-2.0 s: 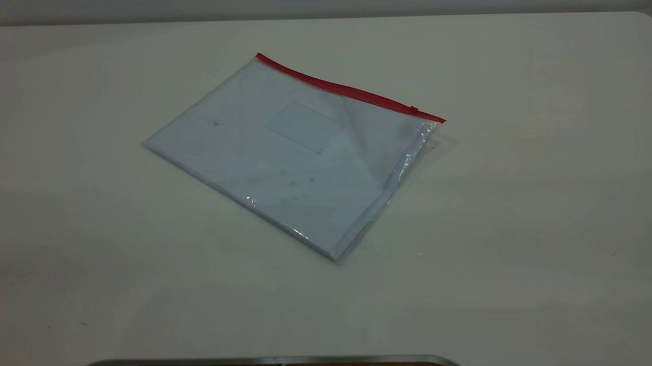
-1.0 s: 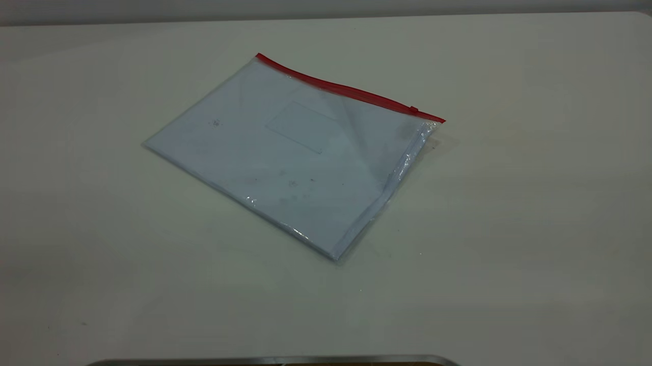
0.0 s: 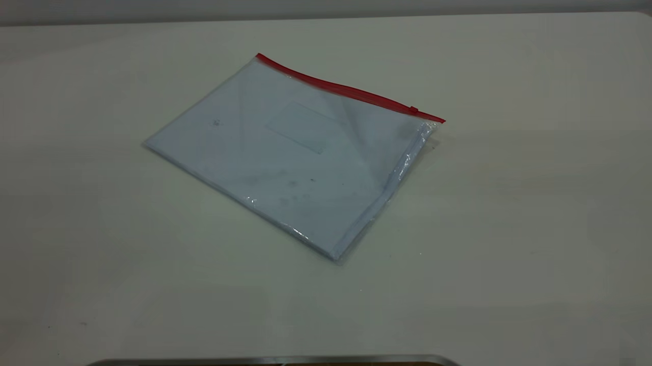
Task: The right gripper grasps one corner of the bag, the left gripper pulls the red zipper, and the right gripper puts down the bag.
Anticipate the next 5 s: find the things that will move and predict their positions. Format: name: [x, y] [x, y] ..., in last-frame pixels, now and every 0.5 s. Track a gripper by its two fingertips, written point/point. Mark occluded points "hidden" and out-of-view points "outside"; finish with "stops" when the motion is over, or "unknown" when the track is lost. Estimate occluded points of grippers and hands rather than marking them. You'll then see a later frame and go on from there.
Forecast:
clear plastic bag with red zipper: [297, 150] [297, 150] [297, 150] [297, 150] [297, 150] [295, 148] [308, 187] [323, 199] [308, 161] [287, 165] [284, 165]
robot's left gripper: outside outside outside outside outside outside outside outside [228, 12]/[243, 19] [299, 23]/[306, 25] [329, 36]/[334, 39]
robot's right gripper: outside outside [537, 76]/[569, 85] [457, 111]/[477, 122] [417, 127]/[435, 137] [392, 125]/[409, 133] [364, 147]/[365, 148] [415, 78]/[417, 77] [365, 75]/[366, 74] [338, 75]/[339, 74] [336, 73]/[337, 72]

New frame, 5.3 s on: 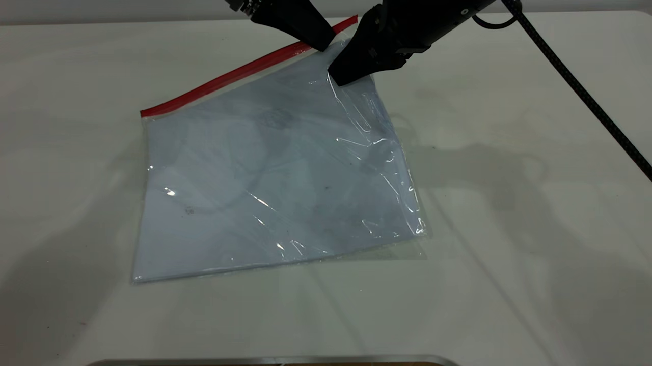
clear plastic bag with red zipper: [284, 165] [286, 159] [312, 137] [308, 123] [299, 107] [296, 97] [307, 121] [321, 152] [330, 171] stops
robot's left gripper: [329, 38]/[333, 41] [333, 35]/[334, 36] [327, 16]/[328, 17] [278, 32]/[279, 32] [197, 59]/[198, 60] [128, 85]/[130, 86] [105, 44]/[112, 47] outside outside outside outside
robot's right gripper: [336, 72]/[337, 71] [338, 62]/[339, 61] [359, 27]/[360, 26] [358, 6]/[359, 6] outside outside [378, 6]/[380, 6] [400, 103]/[417, 99] [526, 140]/[555, 132] [537, 119]/[569, 103] outside

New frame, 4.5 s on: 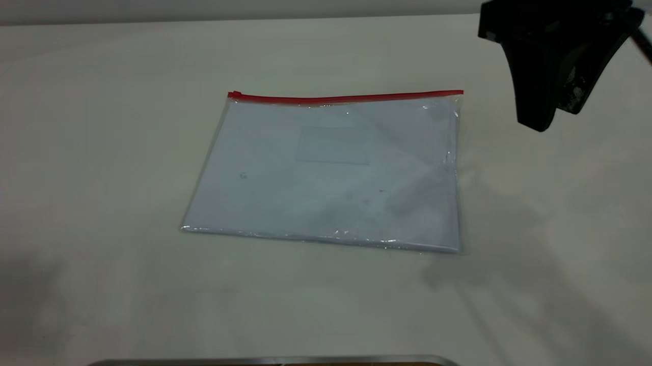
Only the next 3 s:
robot's right gripper: [536, 119]/[568, 102] outside outside outside outside outside outside

